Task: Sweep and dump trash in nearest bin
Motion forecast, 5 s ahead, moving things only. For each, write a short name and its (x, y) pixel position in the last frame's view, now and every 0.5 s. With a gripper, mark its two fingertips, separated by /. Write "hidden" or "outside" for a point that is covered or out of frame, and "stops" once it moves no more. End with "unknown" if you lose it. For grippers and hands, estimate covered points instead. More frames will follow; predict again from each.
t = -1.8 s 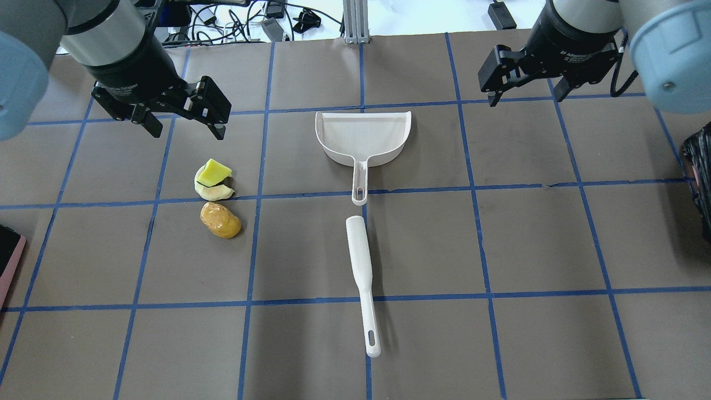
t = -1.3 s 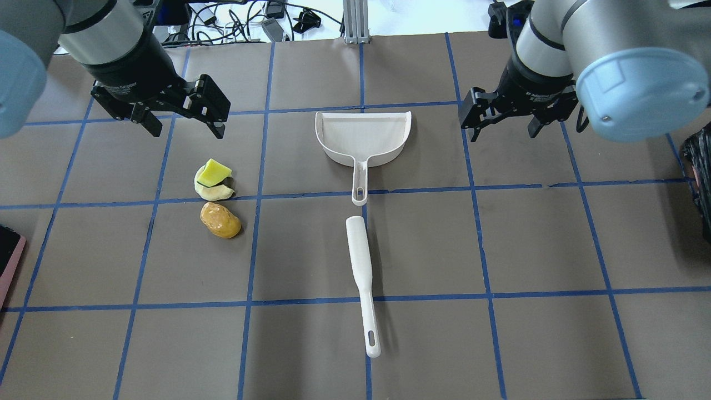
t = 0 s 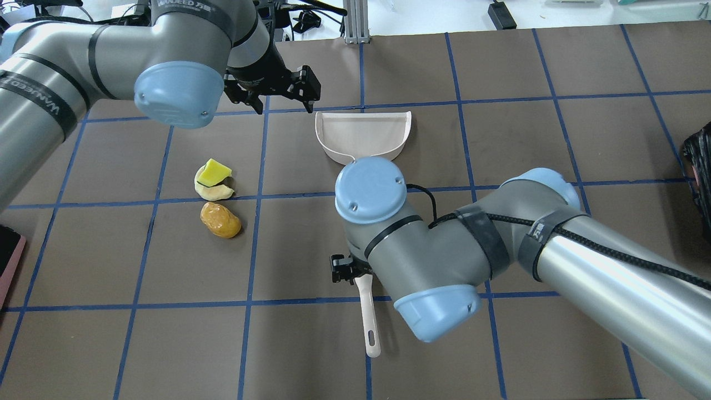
white dustpan: (362, 144) (362, 144) (362, 144) (362, 144) (362, 144) (362, 144) (372, 143) (374, 129) (332, 92) (236, 78) (179, 112)
white hand brush: (363, 281) (363, 281) (363, 281) (363, 282) (363, 282) (362, 283) (363, 284) (365, 284) (367, 272) (368, 247) (361, 237)
robot's left gripper: (266, 112)/(311, 110) (305, 131)/(348, 127) (341, 160)/(382, 158) (345, 175)/(386, 177) (343, 185)/(383, 189) (348, 190)/(382, 192) (360, 193)/(374, 194) (353, 170)/(368, 171) (284, 120)/(299, 123) (179, 121)/(191, 127) (85, 151)/(89, 161)
robot's right gripper: (353, 279)/(400, 270) (348, 327)/(394, 316) (345, 332)/(388, 322) (348, 334)/(389, 327) (351, 336)/(389, 331) (359, 335)/(381, 332) (365, 336)/(378, 334) (363, 336)/(376, 335) (357, 318)/(371, 320) (352, 293)/(365, 296) (341, 278)/(354, 282)

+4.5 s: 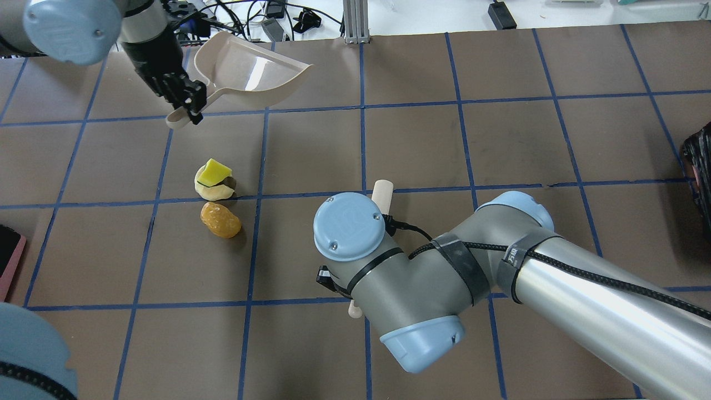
white dustpan: (241, 76) (184, 109) (160, 142) (140, 175) (129, 195) (132, 195) stops
white hand brush: (369, 248) (362, 238) (326, 240) (286, 244) (252, 250) (229, 260) (214, 259) (204, 255) (195, 251) (176, 247) (158, 245)
orange-brown bread roll: (220, 220) (220, 220) hidden hidden hidden (220, 220) hidden hidden (194, 208) (167, 198) (139, 195)
robot's left gripper: (187, 119)/(200, 124) (92, 149)/(98, 159) (46, 169)/(43, 182) (56, 177)/(51, 190) (57, 184)/(51, 196) (62, 185)/(57, 198) (64, 186)/(59, 198) stops
robot's right gripper: (353, 294)/(366, 297) (342, 280)/(355, 283) (332, 272)/(344, 276) (282, 271)/(294, 275) (232, 294)/(243, 300) (204, 302)/(214, 310) (182, 296)/(191, 304) (172, 290)/(181, 298) (166, 295)/(177, 300) (153, 292)/(166, 294) (144, 291)/(157, 290)

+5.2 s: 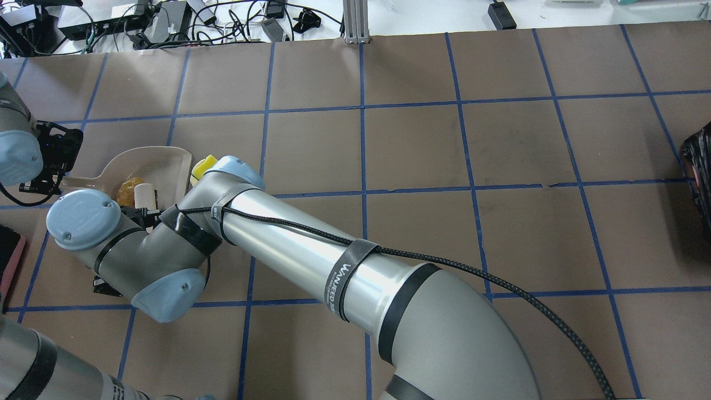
white hand brush: (152, 246) (165, 245) (204, 239) (222, 220) (215, 204) (212, 203) (208, 206) (197, 209) (179, 209) (185, 206) (199, 191)
yellow-green sponge piece: (207, 168) (208, 168) (210, 168) (210, 168) (210, 168) (210, 168) (209, 168) (201, 168) hidden hidden (133, 173)
pale curved food scrap: (206, 183) (206, 183) (206, 183) (206, 183) hidden hidden hidden hidden hidden hidden (152, 186)
robot's right gripper: (143, 292)/(157, 290) (154, 295)/(168, 295) (180, 297)/(193, 301) (204, 262)/(215, 267) (190, 241)/(201, 246) (188, 238)/(199, 243) (187, 244)/(198, 248) (177, 255)/(190, 256) (180, 258)/(193, 254) (196, 256)/(207, 249) (198, 236)/(211, 235)

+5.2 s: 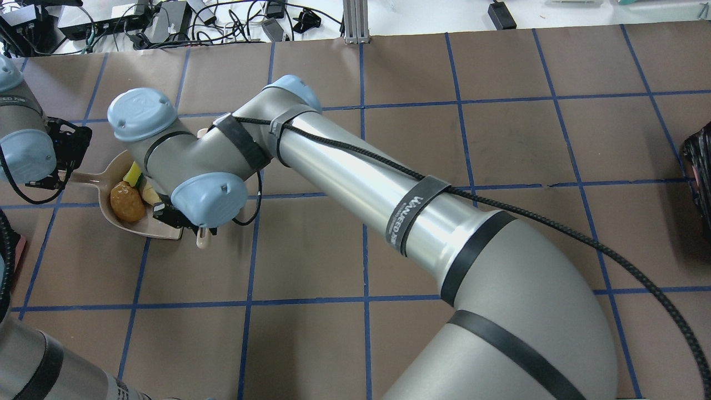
white dustpan: (140, 190) (133, 184) (97, 179) (47, 176) hidden hidden hidden hidden hidden (0, 176) (39, 118)
white hand brush: (203, 187) (260, 175) (319, 215) (359, 262) (361, 272) (362, 273) stops
yellow-green sponge piece: (133, 173) (128, 166) (89, 161) (37, 157) hidden hidden hidden hidden hidden hidden hidden
pale curved food scrap: (152, 186) (148, 178) (112, 172) (64, 168) hidden hidden hidden hidden hidden hidden hidden
orange-brown bread roll: (127, 202) (120, 196) (82, 194) (30, 192) hidden hidden hidden hidden hidden hidden hidden
robot's left gripper: (69, 176)/(64, 189) (57, 171)/(53, 184) (16, 169)/(11, 183) outside outside outside outside outside outside outside outside
robot's right gripper: (209, 221)/(222, 221) (273, 229)/(286, 230) (338, 287)/(351, 287) (357, 317)/(370, 316) (358, 323)/(371, 322) (359, 324)/(372, 323) (361, 326)/(374, 325) (358, 326)/(379, 324) (348, 318)/(387, 314) (334, 275)/(383, 267) (338, 195)/(398, 186)

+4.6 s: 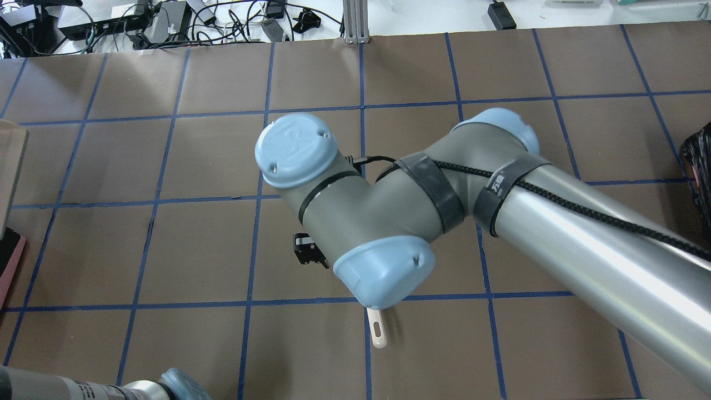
white dustpan: (0, 176) (48, 104) (153, 81) (257, 73) (317, 93) (350, 112) (364, 130) (366, 137) stops
robot's left gripper: outside outside (92, 110)/(104, 121) (217, 125)/(232, 129) (285, 148)/(301, 150) (329, 163)/(344, 165) (349, 179)/(364, 180) (355, 186)/(369, 186) (356, 190)/(371, 190) (353, 191)/(376, 190) (334, 172)/(378, 169)
robot's right gripper: (330, 262)/(380, 254) (358, 179)/(419, 169) (480, 136)/(547, 124) (498, 130)/(558, 120) (496, 130)/(557, 123) (503, 105)/(568, 101) (505, 108)/(569, 104) (510, 109)/(574, 103) (515, 112)/(580, 103) stops

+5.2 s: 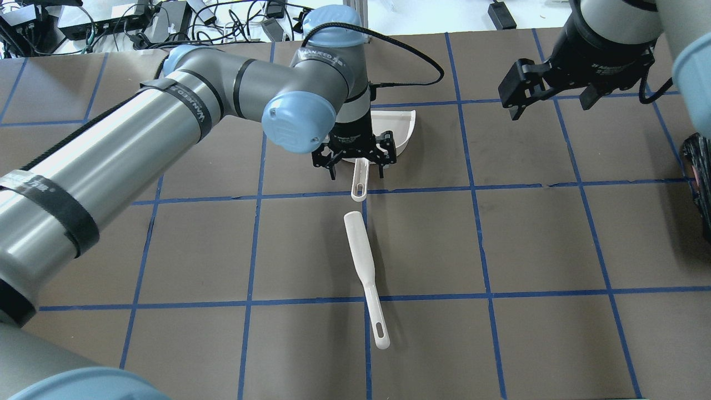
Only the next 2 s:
robot's left gripper: (318, 159)/(364, 156) (214, 117)/(264, 121) (133, 114)/(189, 118) (131, 117)/(187, 113) (142, 124)/(198, 117)

